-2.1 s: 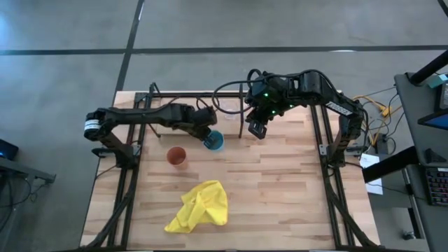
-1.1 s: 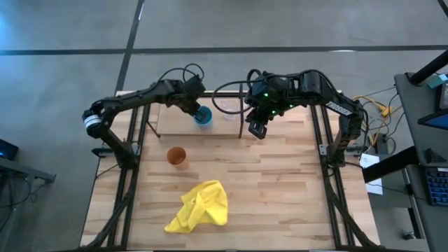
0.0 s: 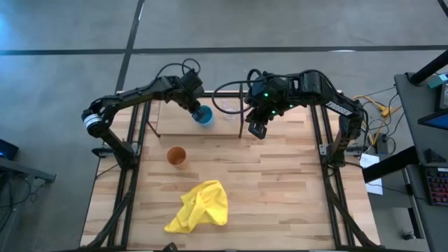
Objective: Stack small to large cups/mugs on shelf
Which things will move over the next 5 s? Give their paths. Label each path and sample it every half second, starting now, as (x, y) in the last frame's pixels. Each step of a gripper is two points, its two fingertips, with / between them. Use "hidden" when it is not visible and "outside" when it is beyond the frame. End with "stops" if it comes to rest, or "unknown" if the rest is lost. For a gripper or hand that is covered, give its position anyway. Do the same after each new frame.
robot's left gripper: (199, 108)/(200, 108) (199, 108)/(199, 108) (201, 104)/(202, 105) (200, 105)/(201, 106) (188, 104)/(189, 104) (190, 115)/(190, 115) (195, 112)/(195, 112) (194, 107)/(194, 107) (192, 105)/(192, 105) (208, 111)/(208, 111) (215, 122)/(215, 122)

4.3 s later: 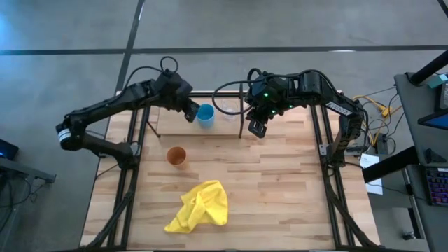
robot's left gripper: (200, 106)/(200, 106) (214, 119)/(214, 119) (215, 123)/(215, 123) (212, 122)/(212, 122) (211, 120)/(211, 120) (210, 118)/(210, 118) (211, 121)/(211, 121) (181, 128)/(181, 129) (172, 140)/(174, 144) (174, 146)/(175, 150) (173, 147)/(175, 151)

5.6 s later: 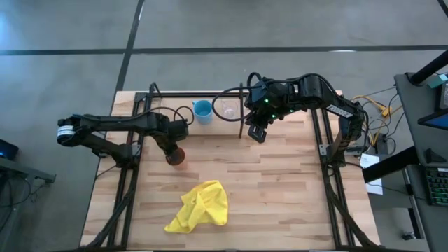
orange cup: (176, 158) (180, 155) (176, 142) (174, 126) (171, 114) (170, 110) (175, 111) stops
robot's left gripper: (175, 150)/(175, 150) (178, 148)/(178, 148) (174, 133)/(174, 133) (173, 116)/(173, 116) (164, 108)/(164, 108) (162, 106)/(163, 106) (170, 106)/(170, 106) stops

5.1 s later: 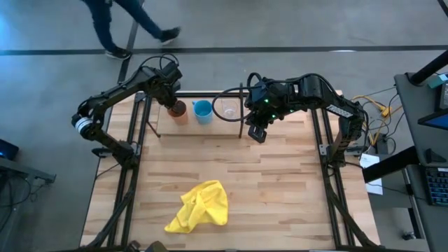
robot's left gripper: (173, 106)/(173, 106) (171, 104)/(174, 106) (169, 101)/(173, 103) (160, 94)/(164, 97) (146, 81)/(150, 83) (153, 87)/(154, 89) (161, 94)/(161, 97) (166, 100)/(166, 103) (172, 103)/(172, 107) (176, 105)/(176, 108) (178, 111)/(178, 114)
robot's right gripper: (247, 122)/(248, 120) (247, 123)/(248, 120) (247, 122)/(248, 120) (247, 123)/(248, 120) (247, 122)/(247, 120) (239, 116)/(239, 113) (237, 113)/(238, 111) (246, 116)/(246, 113) (258, 123)/(258, 120) (266, 129)/(266, 127) (269, 134)/(270, 132)

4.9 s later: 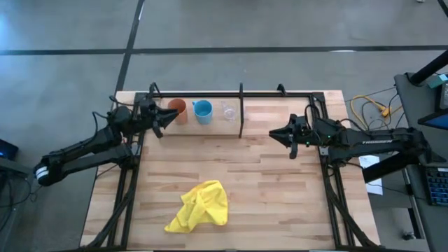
robot's left gripper: (178, 110)/(179, 113) (175, 113)/(175, 115) (169, 113)/(171, 115) (164, 112)/(165, 114) (167, 114)/(167, 116) (173, 109)/(174, 112) (184, 127)/(184, 130) (181, 134)/(181, 137) (177, 136)/(178, 139) (178, 138)/(178, 142) (179, 141)/(179, 144)
robot's right gripper: (268, 133)/(268, 132) (277, 135)/(277, 133) (280, 134)/(280, 132) (282, 132)/(282, 130) (282, 131)/(282, 129) (283, 128)/(283, 127) (283, 128)/(283, 127) (283, 128)/(283, 127) (283, 129)/(283, 127) (281, 135)/(281, 133) (282, 138)/(282, 136)

